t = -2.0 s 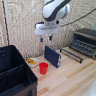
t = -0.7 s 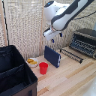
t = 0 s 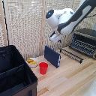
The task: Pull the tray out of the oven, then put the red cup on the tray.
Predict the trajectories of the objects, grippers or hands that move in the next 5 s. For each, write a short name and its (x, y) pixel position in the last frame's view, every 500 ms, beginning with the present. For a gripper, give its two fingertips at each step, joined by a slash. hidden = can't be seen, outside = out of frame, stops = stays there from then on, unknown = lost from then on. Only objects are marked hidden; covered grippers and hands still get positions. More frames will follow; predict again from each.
gripper: (67, 35)/(61, 41) (71, 35)/(66, 42) (74, 37)/(70, 44) (81, 37)/(77, 44) (84, 38)/(80, 44) (87, 40)/(83, 46) (85, 41)/(81, 47) (87, 44)/(83, 49) (87, 44)/(83, 49) (86, 44)/(84, 46) (85, 45)/(85, 45)

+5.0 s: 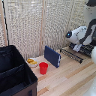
dark metal oven tray: (88, 41) (87, 42) (84, 44) (83, 44) stops
gripper: (85, 45)/(85, 45) (82, 46)/(82, 46) (79, 46)/(79, 46) (78, 48)/(77, 50) (78, 42)/(75, 48) (78, 37)/(73, 43) (76, 36)/(70, 42) (75, 37)/(68, 42) (72, 38)/(64, 42) (64, 39)/(56, 41) (56, 41)/(47, 43)

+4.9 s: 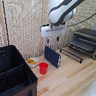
red cup: (43, 68) (43, 68) (43, 68) (43, 68) (43, 68) (43, 68) (43, 68) (43, 68) (43, 63) (46, 54) (50, 42)
dark blue notebook: (52, 57) (52, 57) (52, 57) (52, 57) (52, 57) (55, 57) (59, 59) (60, 59) stops
gripper: (57, 40)/(49, 42) (51, 45)/(42, 45) (50, 49)/(41, 50) (49, 55)/(40, 56) (51, 62)/(42, 63) (52, 68)/(43, 69) (52, 68)/(43, 70) (49, 67)/(46, 67) (48, 61)/(48, 61) (50, 50)/(49, 50) (54, 39)/(53, 39)

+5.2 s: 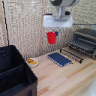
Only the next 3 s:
red cup: (51, 38) (60, 34) (67, 33) (71, 34) (76, 36) (79, 38) (80, 41)
gripper: (57, 35)/(57, 35) (66, 30)/(66, 30) (73, 31)/(73, 31) (78, 33)/(78, 33) (81, 34)/(81, 34) (85, 38)/(84, 38) (85, 41)/(85, 41)

